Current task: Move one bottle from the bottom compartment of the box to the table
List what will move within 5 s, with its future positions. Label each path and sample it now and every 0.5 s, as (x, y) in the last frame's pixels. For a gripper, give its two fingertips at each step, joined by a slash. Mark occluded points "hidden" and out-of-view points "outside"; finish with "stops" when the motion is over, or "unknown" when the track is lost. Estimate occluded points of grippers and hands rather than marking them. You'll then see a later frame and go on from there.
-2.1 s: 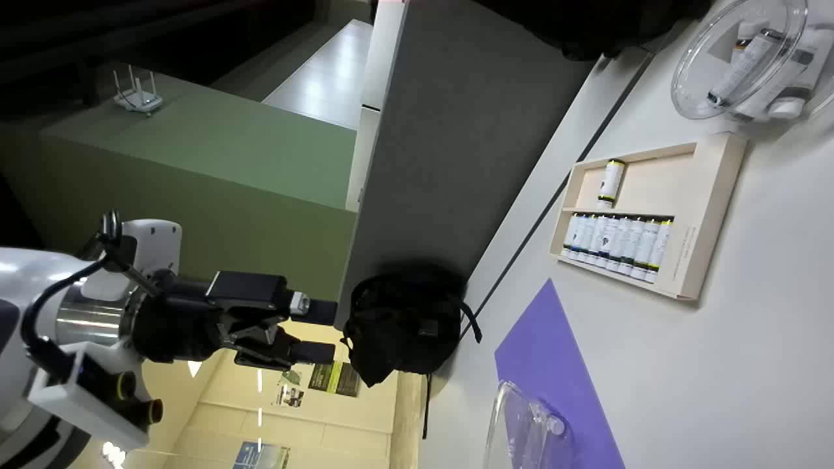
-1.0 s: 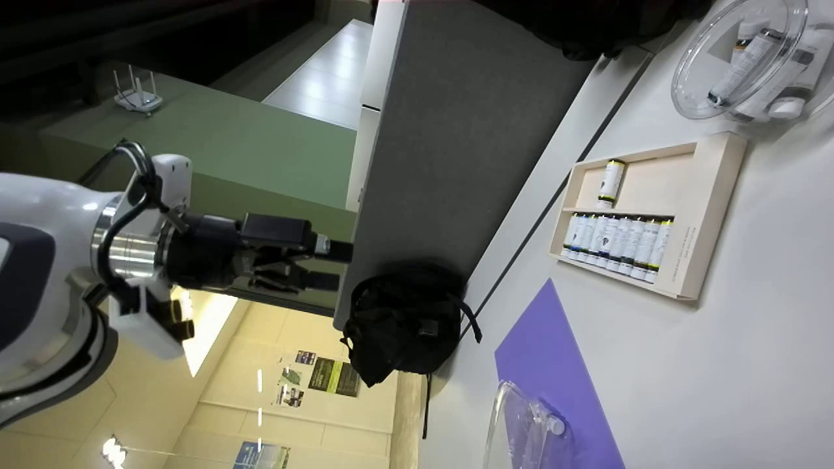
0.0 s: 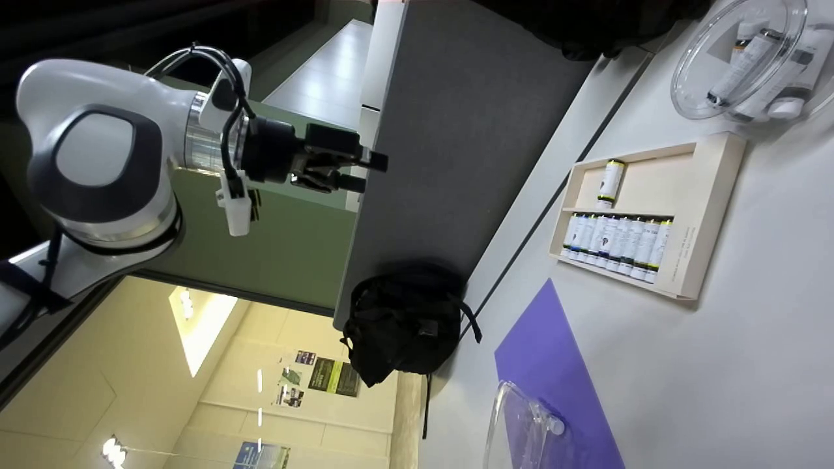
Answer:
gripper: (386, 163)/(365, 185) (467, 179)/(437, 189) (550, 214)/(513, 216) (556, 209)/(521, 211) (556, 211)/(521, 214) (572, 234)/(541, 232) (585, 236)/(557, 232) (578, 225)/(550, 222) (572, 231)/(546, 229) (573, 226)/(548, 225) (591, 234)/(564, 232)

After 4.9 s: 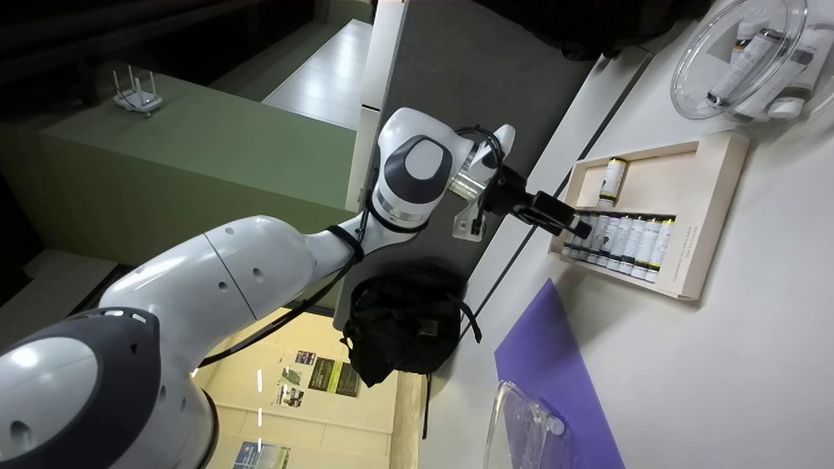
white paint tube with dark end: (571, 236) (571, 236) (572, 235) (571, 228) (572, 234) (572, 236) (570, 235) (566, 235) (560, 236) (551, 248) (559, 255)
gripper: (589, 233)/(562, 232) (598, 230)/(568, 231) (599, 232)/(570, 232) (597, 222)/(569, 225) (594, 236)/(570, 239) (584, 237)/(565, 240) (595, 231)/(575, 233) (595, 230)/(580, 232) (594, 227)/(587, 228) (581, 226)/(580, 227) (548, 227)/(548, 227)

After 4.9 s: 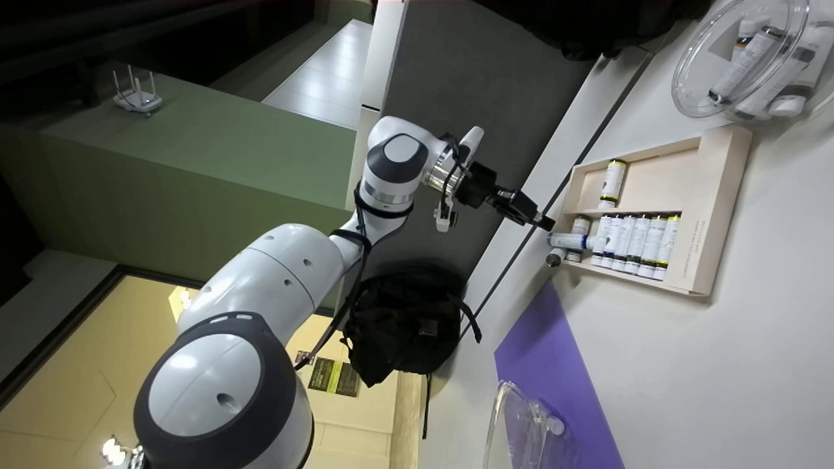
white paint tube with blue band: (575, 241) (575, 241) (575, 241) (577, 238) (580, 234) (583, 229) (584, 229) (584, 229) (584, 227) (562, 259) (539, 291)
gripper: (552, 227)/(551, 227) (550, 230)/(544, 233) (554, 230)/(542, 235) (573, 240)/(560, 244) (573, 242)/(567, 244) (577, 233)/(568, 236) (584, 206)/(569, 214) (593, 206)/(582, 211) (590, 207)/(585, 210) (522, 201)/(517, 204) (525, 267)/(518, 270)

